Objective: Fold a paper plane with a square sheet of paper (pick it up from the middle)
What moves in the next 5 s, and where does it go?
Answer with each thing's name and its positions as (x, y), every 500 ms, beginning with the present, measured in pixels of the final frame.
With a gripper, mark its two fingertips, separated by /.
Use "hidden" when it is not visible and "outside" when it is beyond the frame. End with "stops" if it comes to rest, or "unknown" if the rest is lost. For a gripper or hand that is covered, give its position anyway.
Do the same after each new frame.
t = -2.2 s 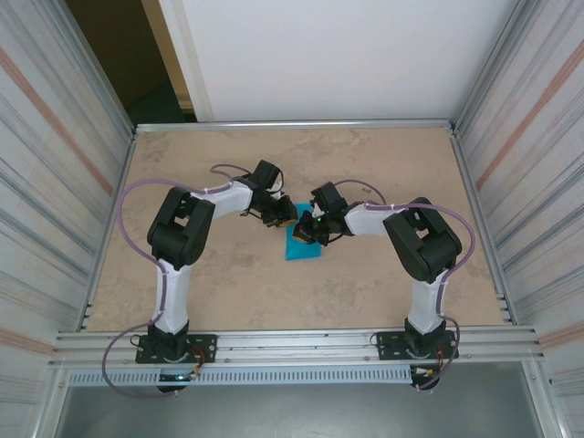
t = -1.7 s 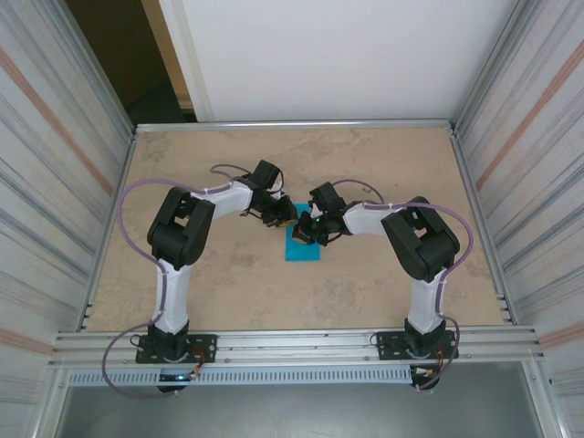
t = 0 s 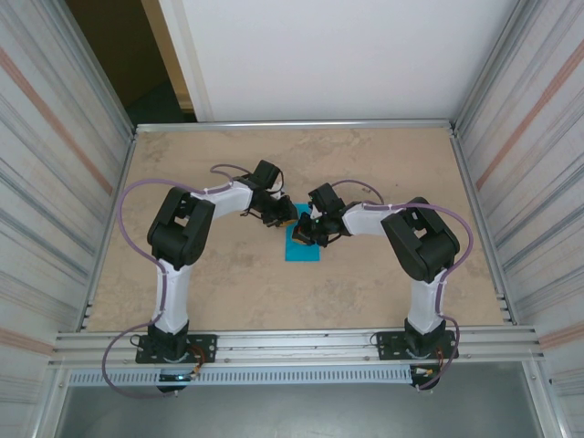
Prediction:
robot's left gripper: (293, 222)/(296, 221) (291, 214)/(294, 212) (291, 219)/(293, 218) (291, 219)/(293, 218) (286, 213)/(288, 212) (276, 208)/(279, 206) (285, 224)/(287, 223) (293, 234)/(293, 233) stops
robot's right gripper: (294, 238)/(294, 238) (294, 238)/(294, 238) (295, 239)/(295, 239) (297, 239)/(297, 239) (290, 235)/(298, 240) (290, 235)/(298, 240) (294, 239)/(297, 240) (297, 240)/(297, 240) (297, 240)/(297, 240) (302, 234)/(302, 234) (307, 236)/(307, 236)

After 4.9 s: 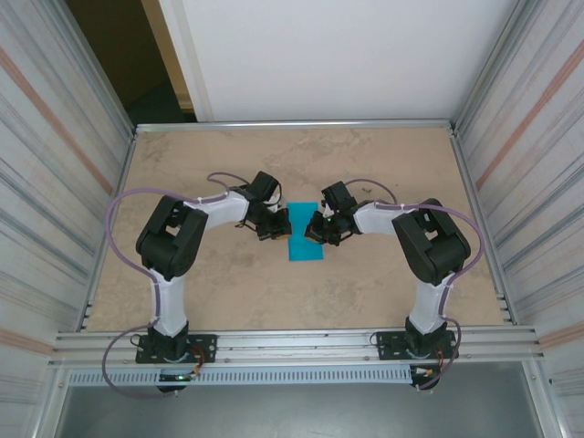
robot's left gripper: (290, 235)/(290, 235) (298, 232)/(299, 231) (302, 249)/(305, 248) (298, 251)/(301, 250) (297, 249)/(299, 248) (296, 251)/(298, 251) stops

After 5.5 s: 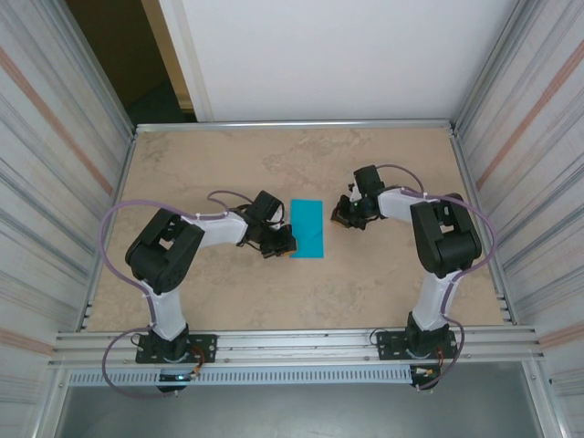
robot's left gripper: (295, 251)/(295, 251) (295, 251)/(295, 251) (293, 255)/(293, 255) (295, 245)/(296, 245) (298, 247)/(298, 247) (288, 234)/(293, 232) (292, 226)/(299, 224) (298, 227)/(300, 227) (296, 227)/(298, 227) (295, 228)/(296, 228) (291, 231)/(292, 230)
robot's right gripper: (332, 220)/(332, 220) (305, 235)/(305, 235) (308, 237)/(308, 237) (307, 237)/(307, 237) (308, 232)/(309, 232) (311, 225)/(320, 228) (310, 228)/(319, 233) (309, 231)/(318, 236) stops

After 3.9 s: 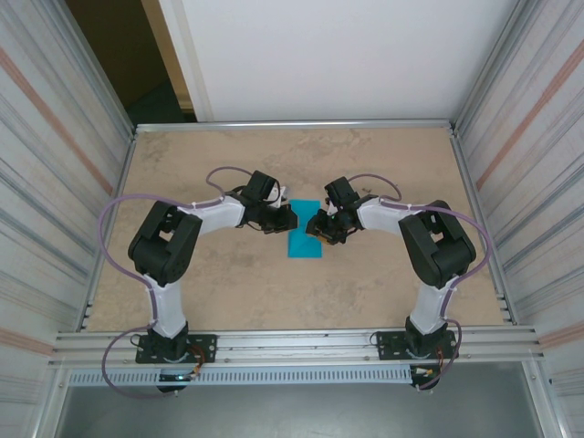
robot's left gripper: (296, 227)/(298, 227) (295, 228)/(296, 227) (291, 231)/(293, 230) (291, 231)/(293, 230) (292, 230)/(294, 230) (293, 229)/(295, 229) (293, 229)/(295, 229) (293, 228)/(295, 228) (292, 222)/(293, 221) (296, 238)/(296, 238) (294, 243)/(294, 242)
robot's right gripper: (308, 234)/(317, 238) (309, 234)/(317, 238) (310, 235)/(317, 238) (309, 234)/(316, 238) (310, 235)/(316, 238) (306, 228)/(311, 230) (299, 234)/(302, 236) stops

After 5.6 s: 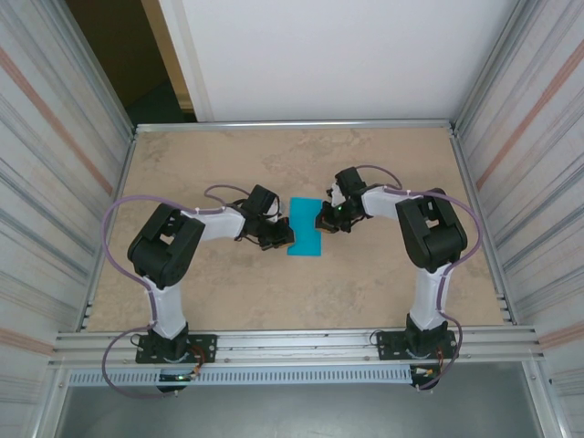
folded blue paper: (305, 226) (304, 227) (304, 227) (303, 227) (303, 227) (302, 227) (302, 201) (302, 182) (302, 182) (297, 179) (273, 185)
robot's left gripper: (293, 244)/(293, 244) (292, 242)/(294, 241) (295, 224)/(300, 222) (290, 230)/(294, 228) (290, 231)/(294, 228) (289, 230)/(295, 227) (264, 212)/(277, 200) (280, 207)/(290, 194) (291, 198)/(295, 192) (294, 195)/(295, 194) (277, 200)/(278, 200)
robot's right gripper: (317, 227)/(317, 227) (325, 213)/(331, 216) (310, 225)/(319, 231) (308, 228)/(315, 233) (306, 230)/(311, 234) (303, 230)/(306, 232) (306, 209)/(306, 209) (304, 181)/(304, 181) (303, 179)/(303, 181) (311, 181)/(314, 188) (338, 189)/(348, 201)

